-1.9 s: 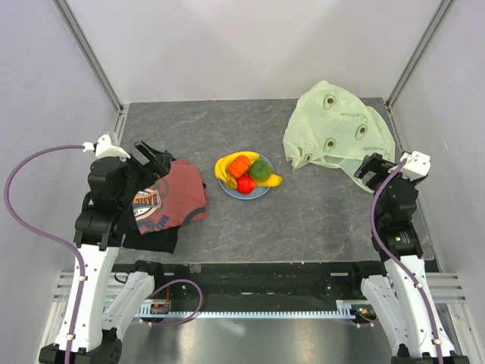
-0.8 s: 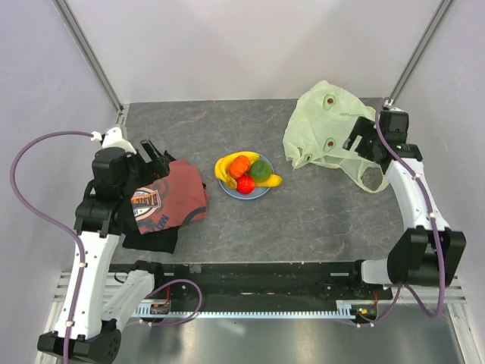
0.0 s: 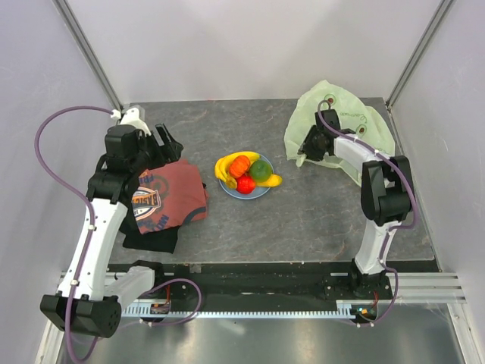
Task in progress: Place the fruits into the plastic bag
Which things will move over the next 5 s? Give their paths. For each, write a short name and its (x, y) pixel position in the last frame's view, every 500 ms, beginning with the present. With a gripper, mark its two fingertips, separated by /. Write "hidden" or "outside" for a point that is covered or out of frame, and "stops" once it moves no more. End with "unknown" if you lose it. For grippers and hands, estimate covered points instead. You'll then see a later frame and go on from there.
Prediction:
light green plastic bag: (338, 132) (344, 139) (336, 154) (336, 159) (335, 162) (335, 163) (319, 162) (308, 162) (308, 162) (308, 158) (323, 159)
robot's left gripper: (159, 152)/(181, 146) (206, 152)/(227, 156) (286, 166)/(305, 181) (310, 172)/(328, 190) (310, 168)/(322, 178) (315, 171)/(315, 171) (299, 135)/(299, 135) (295, 132)/(295, 132) (290, 129)/(290, 129) (285, 118)/(285, 118) (263, 113)/(281, 117)
robot's right gripper: (300, 152)/(307, 157) (335, 130)/(335, 130) (324, 166)/(324, 166) (317, 165)/(317, 165) (315, 163)/(315, 164) (328, 150)/(341, 168) (342, 148)/(364, 157) (308, 157)/(331, 155) (309, 154)/(333, 152) (329, 153)/(329, 153) (339, 123)/(339, 123)

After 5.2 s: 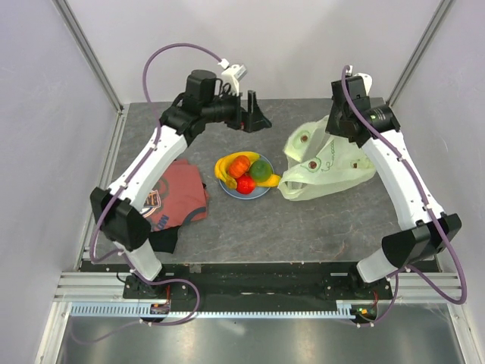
light green plastic bag: (329, 161) (324, 150) (320, 156) (316, 164) (313, 165) (317, 163) (313, 153) (312, 151) (314, 134) (315, 129) (304, 130)
robot's left gripper: (254, 119)/(271, 124) (257, 133)/(270, 140) (295, 145)/(305, 159) (290, 144)/(305, 158) (305, 166)/(305, 167) (295, 134)/(295, 134) (295, 131)/(295, 131) (291, 128)/(291, 128) (277, 115)/(277, 115) (273, 127)/(282, 122) (243, 114)/(259, 118)
robot's right gripper: (336, 127)/(336, 127) (349, 123)/(349, 123) (332, 135)/(332, 135) (329, 137)/(329, 137) (316, 135)/(316, 135) (328, 126)/(352, 136) (331, 175)/(356, 187) (344, 178)/(369, 190) (371, 123)/(371, 123) (355, 141)/(355, 141) (346, 130)/(346, 130)

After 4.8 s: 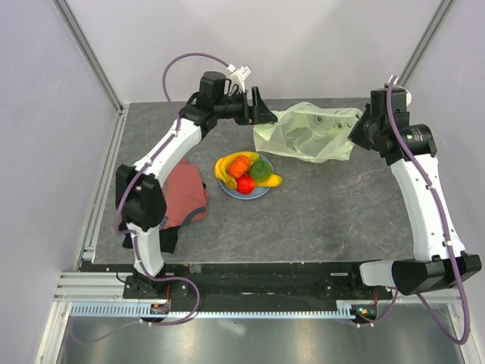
light green plastic bag: (308, 133) (298, 127) (304, 129) stops
green and yellow mango: (260, 171) (260, 171) (260, 171) (260, 171) hidden hidden hidden hidden hidden (271, 175) (283, 165)
robot's left gripper: (264, 120)/(277, 119) (228, 137)/(245, 144) (255, 158)/(268, 174) (267, 159)/(277, 176) (263, 161)/(274, 178) (260, 159)/(271, 176) (258, 161)/(270, 178) (259, 162)/(271, 179) (261, 164)/(270, 178) (268, 164)/(276, 178) (278, 159)/(285, 173)
robot's right gripper: (353, 136)/(353, 136) (342, 129)/(342, 129) (342, 128)/(342, 128) (343, 127)/(343, 127) (343, 127)/(343, 127) (344, 127)/(344, 127) (344, 127)/(344, 127) (344, 128)/(344, 128) (344, 127)/(344, 127) (345, 127)/(345, 127) (342, 135)/(342, 135)

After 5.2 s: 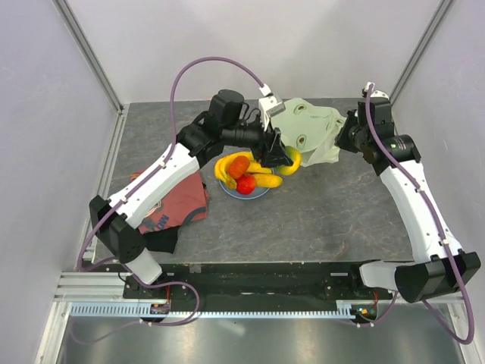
light green plastic bag: (306, 132) (300, 141) (302, 152) (310, 164) (315, 159) (311, 150) (311, 151) (306, 154) (303, 161) (305, 158) (305, 155)
green and yellow mango: (288, 160) (308, 152) (319, 159) (323, 177) (326, 175) hidden (289, 153) (302, 158) hidden hidden hidden
robot's left gripper: (285, 149)/(293, 162) (305, 141)/(314, 150) (322, 154)/(332, 162) (327, 172)/(339, 178) (325, 164)/(338, 171) (305, 161)/(321, 168) (283, 144)/(299, 151) (295, 150)/(311, 156) (302, 153)/(320, 160) (290, 128)/(309, 137) (226, 154)/(247, 160)
robot's right gripper: (337, 138)/(337, 138) (331, 139)/(331, 139) (330, 145)/(330, 145) (339, 151)/(339, 151) (339, 147)/(339, 147) (335, 144)/(335, 144) (344, 168)/(344, 168) (335, 166)/(335, 166) (335, 165)/(335, 165) (350, 162)/(350, 162) (350, 156)/(350, 156)

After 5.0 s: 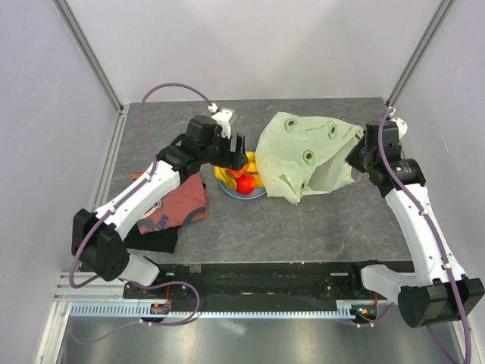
small orange pumpkin: (239, 167) (239, 167) (239, 167) (239, 167) (239, 169) hidden (308, 136) (322, 168) (319, 171) (316, 170) (313, 175)
robot's left gripper: (226, 154)/(247, 160) (230, 162)/(249, 173) (233, 158)/(250, 172) (234, 160)/(246, 170) (237, 163)/(247, 173) (239, 156)/(250, 166) (283, 123)/(294, 133) (320, 170)/(329, 176) (315, 168)/(325, 174) (309, 163)/(320, 169) (314, 173)/(323, 182)

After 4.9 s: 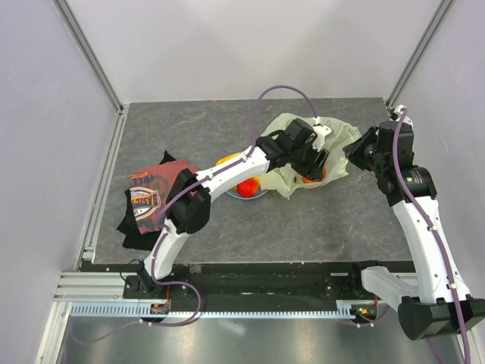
light green plastic bag: (304, 154) (305, 160) (305, 160) (306, 161) (307, 160) (305, 158) (305, 155) (339, 156) (345, 161) stops
small orange pumpkin: (314, 172) (309, 184) hidden (308, 181) hidden hidden hidden (328, 170) hidden hidden hidden
robot's left gripper: (311, 170)/(321, 178) (307, 182)/(317, 191) (304, 179)/(319, 193) (309, 161)/(324, 177) (291, 183)/(307, 200) (292, 193)/(305, 208) (298, 198)/(298, 198) (301, 106)/(301, 106) (300, 113)/(300, 113) (270, 107)/(287, 105) (227, 155)/(247, 153)
robot's right gripper: (345, 148)/(345, 148) (345, 148)/(345, 148) (345, 148)/(345, 148) (347, 148)/(347, 148) (347, 148)/(347, 148) (346, 148)/(346, 148) (350, 146)/(350, 146) (387, 115)/(387, 116) (378, 144)/(379, 144) (379, 141)/(380, 141) (376, 141)/(377, 141)

